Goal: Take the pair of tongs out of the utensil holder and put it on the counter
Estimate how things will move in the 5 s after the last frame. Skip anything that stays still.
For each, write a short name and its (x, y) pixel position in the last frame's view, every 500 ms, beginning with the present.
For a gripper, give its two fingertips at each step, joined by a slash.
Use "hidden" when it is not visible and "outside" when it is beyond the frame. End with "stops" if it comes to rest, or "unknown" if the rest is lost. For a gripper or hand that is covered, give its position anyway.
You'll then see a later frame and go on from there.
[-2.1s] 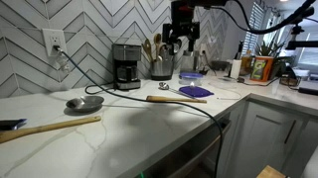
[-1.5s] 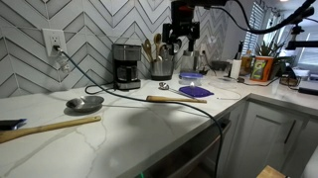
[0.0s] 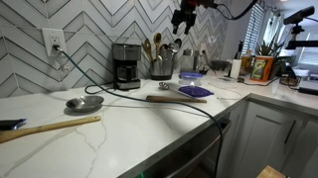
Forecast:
gripper: (186, 35)/(175, 35) (182, 36)/(173, 35) (181, 39)/(172, 38) (180, 38)/(171, 38) (177, 42)/(168, 42) (174, 45)/(165, 45) (172, 47)/(163, 47) (168, 49)/(161, 49) (165, 49)/(160, 49) (164, 49)/(162, 49) (164, 44)/(162, 44)

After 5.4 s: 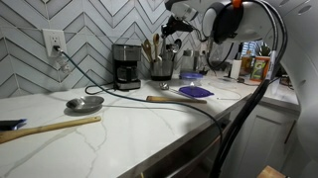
metal tongs: (163, 51) (163, 47) (164, 43) (166, 40) (168, 38) (181, 36) (197, 36) (203, 41) (207, 48) (207, 49) (207, 55)
gripper: (164, 38)/(162, 38) (165, 30)/(163, 30) (165, 27)/(163, 27) (165, 24)/(162, 23) (168, 20)/(165, 20) (181, 16)/(179, 16) (192, 18)/(189, 20) (195, 24)/(192, 27) (195, 29)/(192, 32) (195, 29)/(192, 32) (193, 38)/(191, 41)

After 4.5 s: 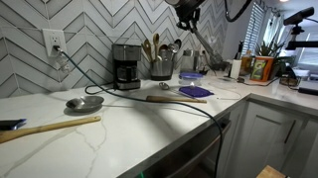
metal tongs: (207, 48) (207, 54) (201, 60) (197, 62) (185, 66) (172, 71) (166, 75) (162, 77) (162, 78) (160, 82) (159, 87)
gripper: (196, 29)/(193, 32) (193, 38)/(190, 41) (189, 45)/(186, 49) (185, 48)/(182, 51) (171, 53)/(169, 56) (155, 60)/(153, 63) (145, 66)/(144, 69) (145, 68)/(144, 71) (144, 68)/(143, 72) (141, 73)/(140, 76) (139, 78)/(139, 82)

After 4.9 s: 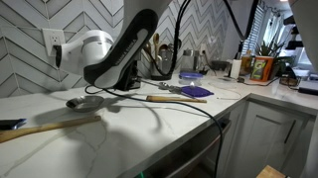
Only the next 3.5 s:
metal tongs: (160, 86) (159, 88) (158, 91) stops
gripper: (140, 77)/(139, 81) (138, 80)/(138, 84) (138, 79)/(136, 88) (134, 71)/(130, 88) (135, 56)/(128, 72) (156, 35)/(147, 52) (173, 25)/(162, 41) (174, 26)/(163, 42)

